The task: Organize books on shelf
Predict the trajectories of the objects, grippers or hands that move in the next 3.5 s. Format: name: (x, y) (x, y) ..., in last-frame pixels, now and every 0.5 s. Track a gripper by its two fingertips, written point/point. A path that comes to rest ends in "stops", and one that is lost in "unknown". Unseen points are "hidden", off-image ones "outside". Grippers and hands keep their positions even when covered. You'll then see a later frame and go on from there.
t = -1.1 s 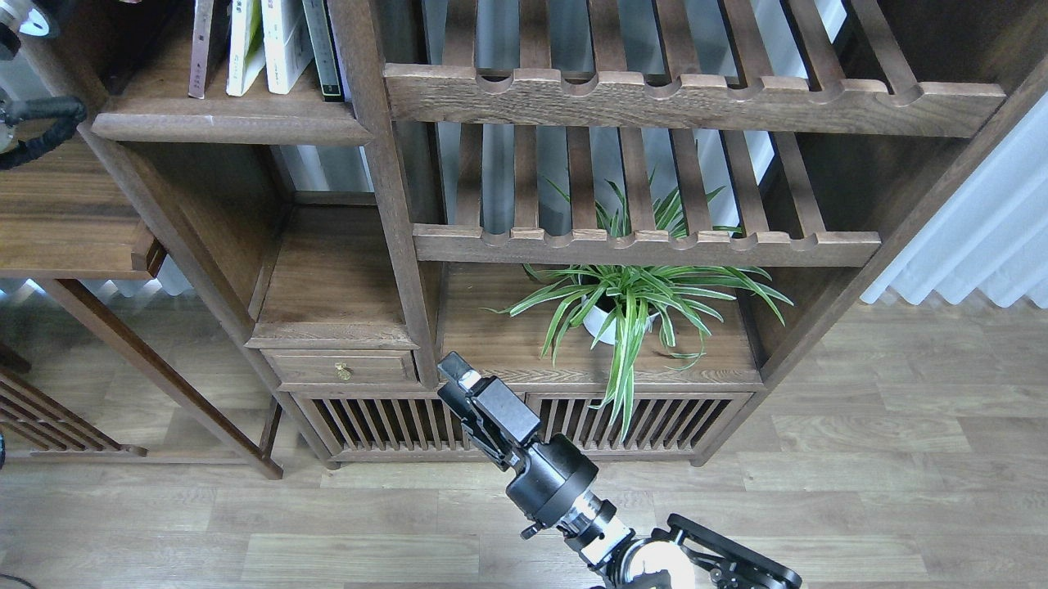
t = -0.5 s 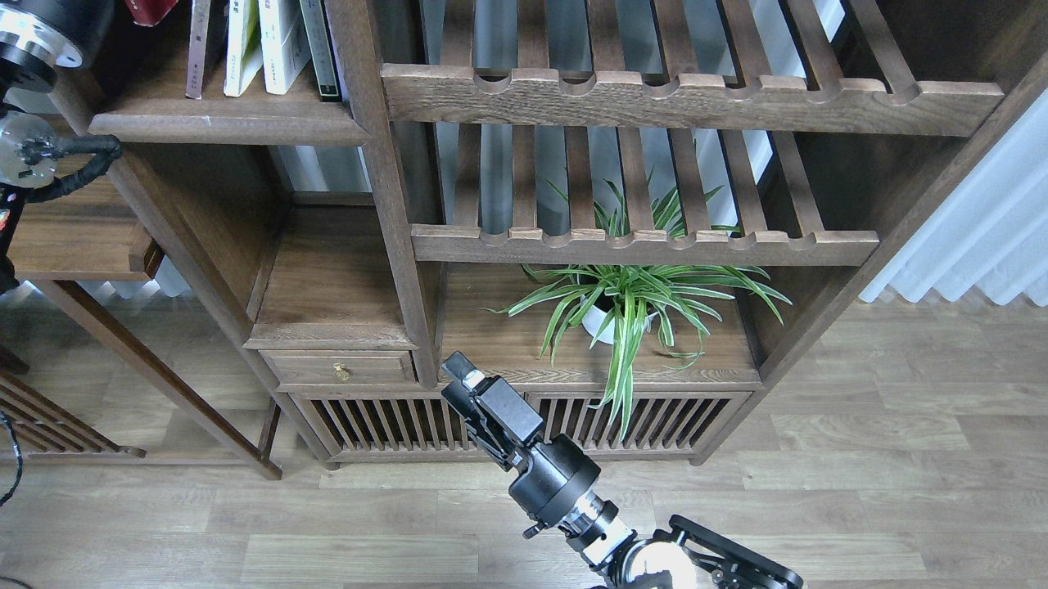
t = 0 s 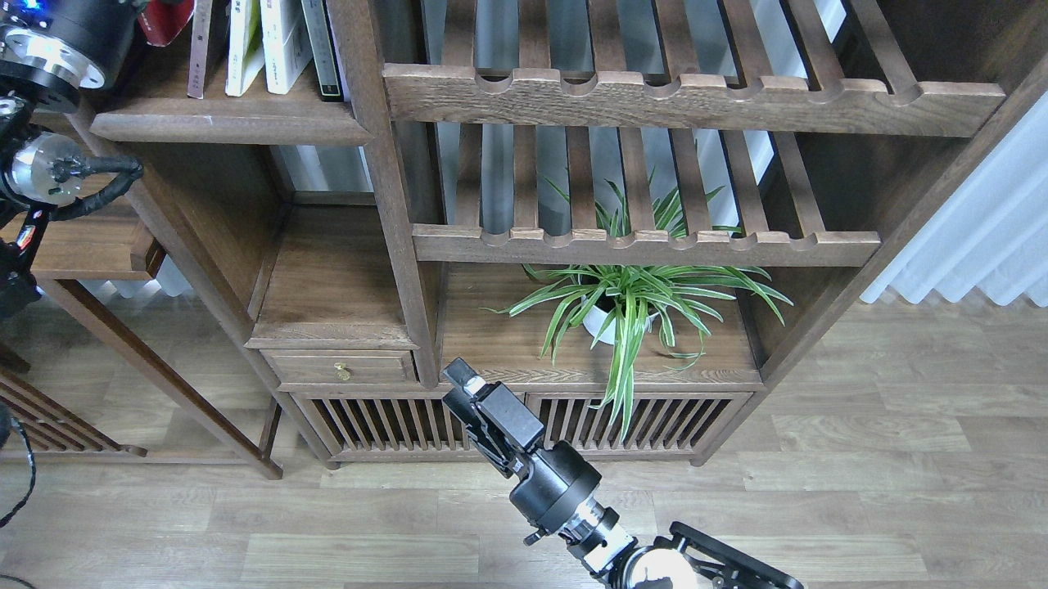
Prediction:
red book: (164, 20) (165, 33) (163, 45) (155, 44) (160, 44) (160, 44) hidden (160, 44)
robot's right gripper: (477, 354)/(420, 404) (479, 353)/(422, 403) (476, 356)/(419, 407) (475, 360)/(418, 411) (475, 316)/(417, 366) (505, 224)/(441, 266) (543, 155)/(472, 189) (560, 130)/(485, 161)

